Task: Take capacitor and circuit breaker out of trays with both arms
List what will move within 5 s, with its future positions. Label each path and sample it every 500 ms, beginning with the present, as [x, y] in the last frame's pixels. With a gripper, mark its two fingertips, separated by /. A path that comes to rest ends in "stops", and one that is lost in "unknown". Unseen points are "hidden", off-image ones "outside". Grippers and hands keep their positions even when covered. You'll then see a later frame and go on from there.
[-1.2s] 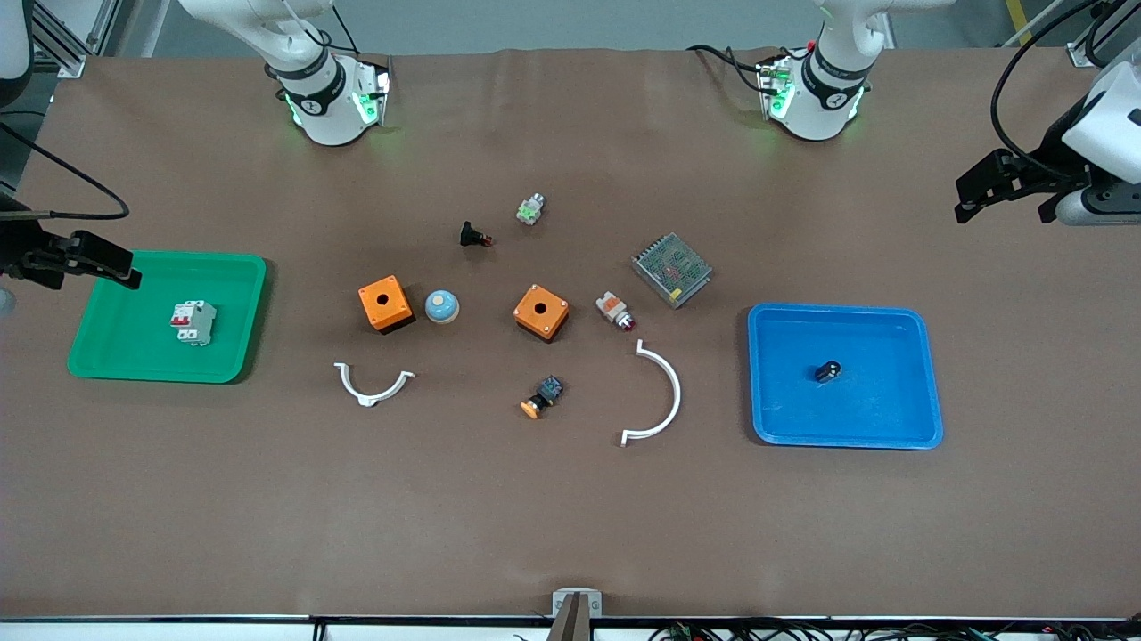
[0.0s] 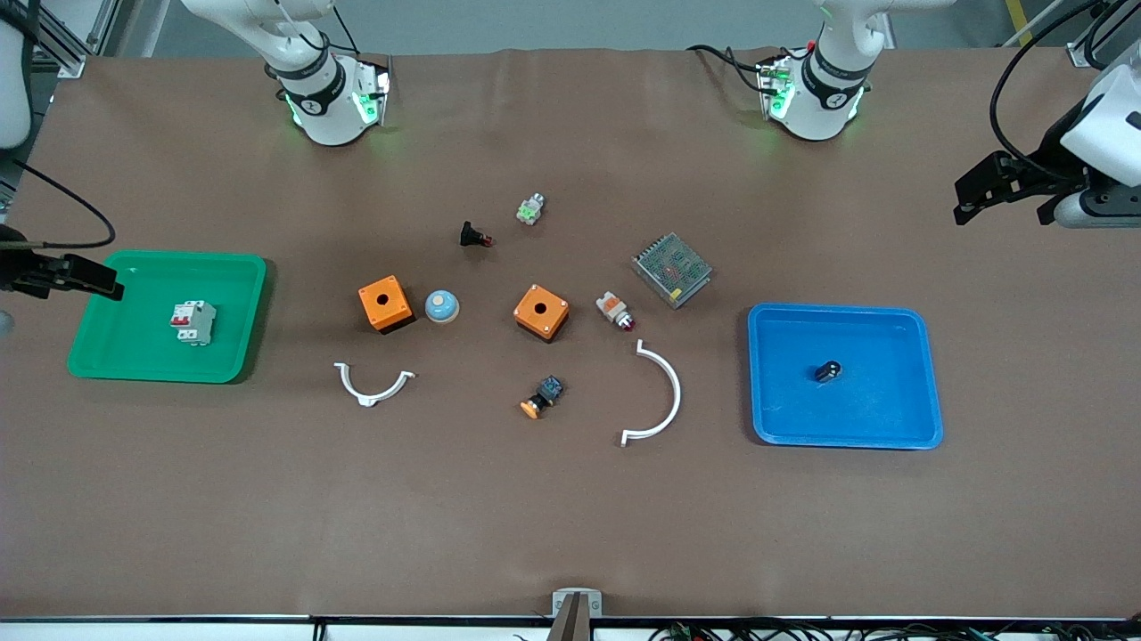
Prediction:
white and red circuit breaker: [193, 322] [193, 322] [193, 322] [193, 322] [193, 322] [193, 322] [184, 327] [176, 354] [283, 374] [373, 381] [437, 386]
small black capacitor: [827, 372] [827, 372] [827, 372] [827, 372] [827, 372] [827, 372] [824, 375] [751, 362] [653, 359] hidden hidden
robot's left gripper: [959, 219]/[1036, 219] [935, 239]/[1007, 239] [879, 321]/[937, 321] [841, 354]/[882, 353] [822, 366]/[856, 365] [817, 370]/[842, 369] [820, 376]/[837, 376] [760, 365]/[778, 364] [648, 359]/[666, 355] [614, 374]/[631, 370] [609, 375]/[626, 371]
robot's right gripper: [51, 292]/[119, 294] [76, 315]/[133, 312] [128, 327]/[178, 321] [142, 324]/[190, 318] [153, 328]/[199, 321] [165, 325]/[207, 319] [175, 326]/[194, 323] [140, 351]/[161, 346] [269, 379]/[291, 370] [387, 380]/[409, 376] [427, 386]/[448, 385]

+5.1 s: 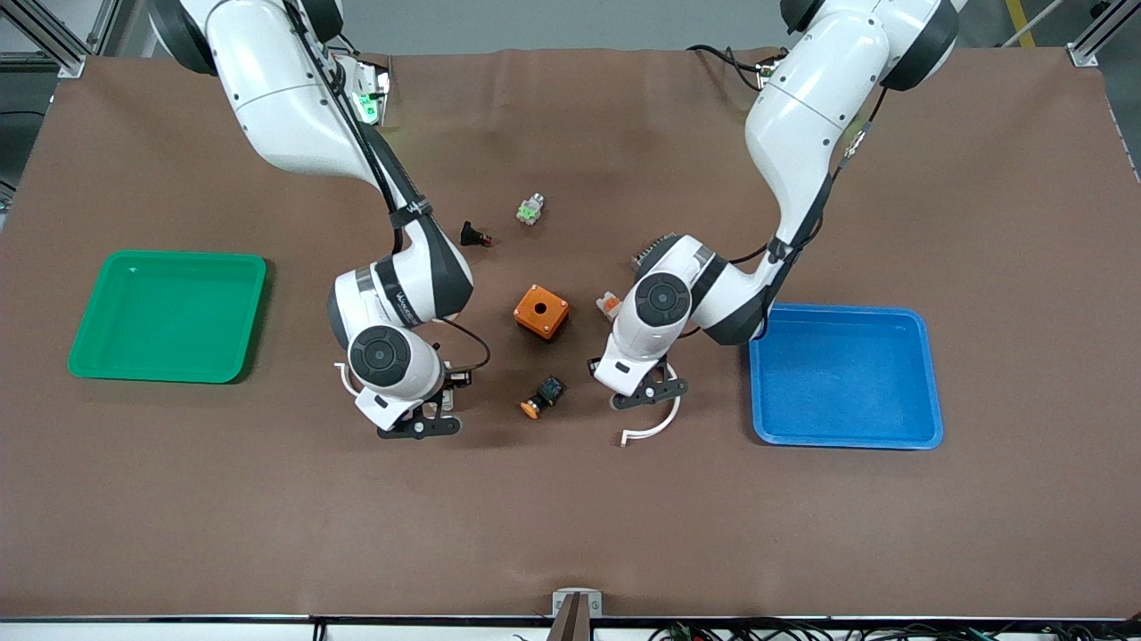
robot's left gripper: [608, 376]/[626, 371] [608, 399]/[655, 385] [717, 421]/[771, 408] [819, 412]/[876, 406] [888, 410]/[947, 405] [947, 370]/[1016, 362] [994, 274]/[1075, 265] [981, 242]/[1061, 241] [966, 222]/[1043, 223] [948, 219]/[1025, 219] [948, 219]/[1024, 219]
robot's right gripper: [429, 385]/[450, 384] [437, 382]/[467, 379] [404, 395]/[458, 391] [209, 361]/[274, 365] [64, 302]/[135, 300] [61, 280]/[136, 275] [65, 276]/[140, 270] [64, 267]/[138, 262] stops

